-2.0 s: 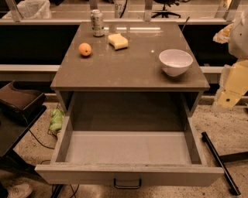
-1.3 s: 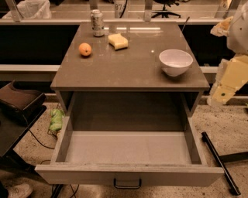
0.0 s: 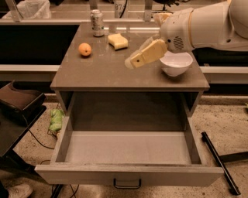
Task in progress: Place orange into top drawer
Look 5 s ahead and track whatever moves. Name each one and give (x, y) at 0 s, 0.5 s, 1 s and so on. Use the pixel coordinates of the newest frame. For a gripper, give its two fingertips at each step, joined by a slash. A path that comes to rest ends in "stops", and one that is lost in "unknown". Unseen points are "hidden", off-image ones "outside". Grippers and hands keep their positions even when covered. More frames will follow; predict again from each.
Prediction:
robot gripper: (128, 64)/(154, 17) (118, 57)/(146, 17) (108, 51)/(138, 20) (97, 53)/(126, 28) (92, 54)/(119, 29) (81, 55)/(107, 33) (77, 57)/(103, 36) (77, 55)/(96, 40) (77, 54)/(90, 44) (77, 53)/(88, 44) (76, 53)/(87, 44)

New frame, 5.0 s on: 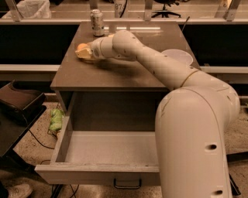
orange: (83, 50) (88, 48) (96, 44) (117, 82) (133, 116) (128, 116) (113, 122) (99, 131) (92, 136) (88, 139) (90, 138)
robot gripper: (76, 53)/(87, 44) (81, 51)/(93, 42) (87, 47)/(102, 38) (108, 86)/(124, 76) (125, 121)/(139, 110) (120, 120)/(134, 109) (105, 127)/(119, 115) (92, 137)/(104, 124) (86, 142)/(97, 129) (82, 146)/(92, 131) (83, 145)/(94, 130)

